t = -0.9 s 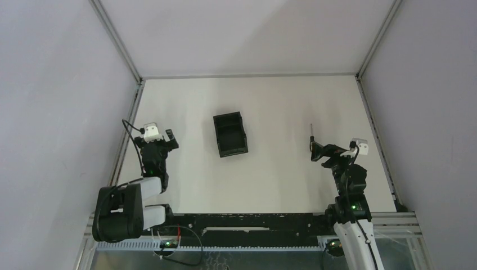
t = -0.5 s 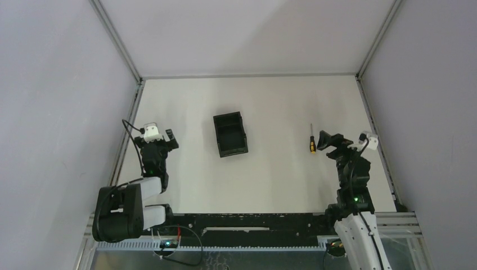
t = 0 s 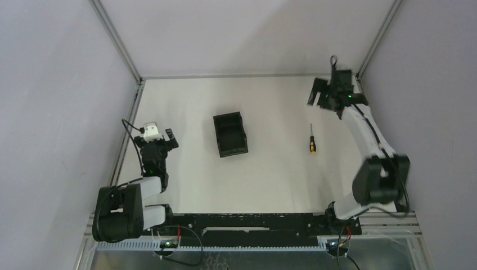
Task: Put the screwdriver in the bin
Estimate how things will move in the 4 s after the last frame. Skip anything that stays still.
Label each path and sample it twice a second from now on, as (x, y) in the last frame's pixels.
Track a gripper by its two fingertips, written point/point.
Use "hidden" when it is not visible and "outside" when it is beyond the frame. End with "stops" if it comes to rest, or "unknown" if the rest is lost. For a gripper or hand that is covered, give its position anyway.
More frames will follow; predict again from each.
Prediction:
yellow and black screwdriver: (312, 140) (313, 139) (318, 120) (281, 115) (233, 129) (231, 136) stops
right gripper: (309, 104)/(320, 107) (310, 143)/(315, 143) (315, 124)/(320, 124) (279, 119)/(285, 118) (233, 132)/(238, 129) (230, 138)/(234, 135) (228, 133)/(235, 130) (253, 126)/(263, 123) (291, 142)/(302, 143)

